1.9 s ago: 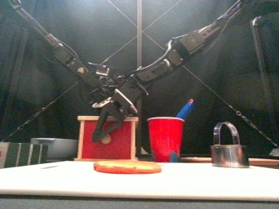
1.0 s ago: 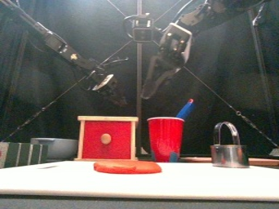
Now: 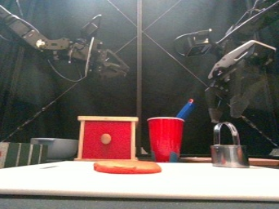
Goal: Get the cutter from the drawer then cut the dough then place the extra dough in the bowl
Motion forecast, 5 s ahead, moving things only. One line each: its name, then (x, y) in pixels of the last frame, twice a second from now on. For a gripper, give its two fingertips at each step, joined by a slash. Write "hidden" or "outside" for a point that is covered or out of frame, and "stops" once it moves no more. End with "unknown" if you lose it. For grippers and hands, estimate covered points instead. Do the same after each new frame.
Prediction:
metal cutter with handle: (229, 148) (232, 149) (211, 131) (152, 125) (122, 134) (125, 138) stops
left gripper: (129, 69)/(126, 75) (111, 67)/(109, 74) (104, 68)/(101, 75) (101, 71)/(99, 78) (96, 73)/(95, 80) (95, 70)/(93, 77) (95, 71)/(93, 78) (94, 67)/(93, 75) (93, 51)/(95, 62) (105, 66)/(108, 78) (109, 81)/(111, 92)
right gripper: (235, 116)/(215, 122) (229, 128)/(219, 128) (203, 116)/(199, 113) (145, 110)/(144, 106) (114, 117)/(116, 114) (117, 120)/(117, 116) (111, 117)/(113, 114) (108, 100)/(111, 102) (124, 92)/(128, 96) (138, 91)/(141, 96) (139, 99)/(142, 104)

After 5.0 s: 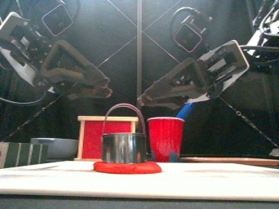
metal cutter with handle: (124, 138) (124, 138) (124, 138) (124, 138) (124, 138) (124, 139) (124, 141) (123, 145) stops
left gripper: (109, 81)/(111, 92) (117, 101)/(118, 111) (120, 112)/(118, 121) (118, 120)/(115, 128) (117, 126)/(114, 132) (116, 129)/(113, 133) (117, 133)/(114, 136) (117, 137)/(114, 140) stops
right gripper: (139, 99)/(142, 104) (138, 107)/(139, 112) (133, 115)/(135, 120) (128, 120)/(131, 124) (127, 126)/(130, 130) (128, 128)/(131, 131) (130, 132)/(132, 135) (129, 138)/(131, 140) stops

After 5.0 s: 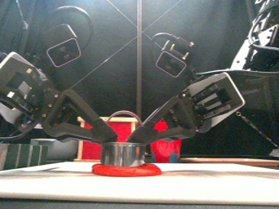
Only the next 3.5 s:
flat orange dough: (126, 170) (125, 168) (123, 167) stops
left gripper: (117, 137)/(114, 141) (114, 135)/(111, 140) (116, 130)/(111, 139) (114, 123)/(109, 132) (109, 124)/(105, 131) (98, 136)/(95, 140) (100, 148)/(97, 151) (100, 157)/(97, 160)
right gripper: (127, 140)/(130, 141) (125, 139)/(128, 141) (123, 140)/(126, 141) (123, 140)/(126, 141) (121, 138)/(125, 139) (118, 134)/(123, 133) (116, 132)/(121, 131) (114, 134)/(119, 132)

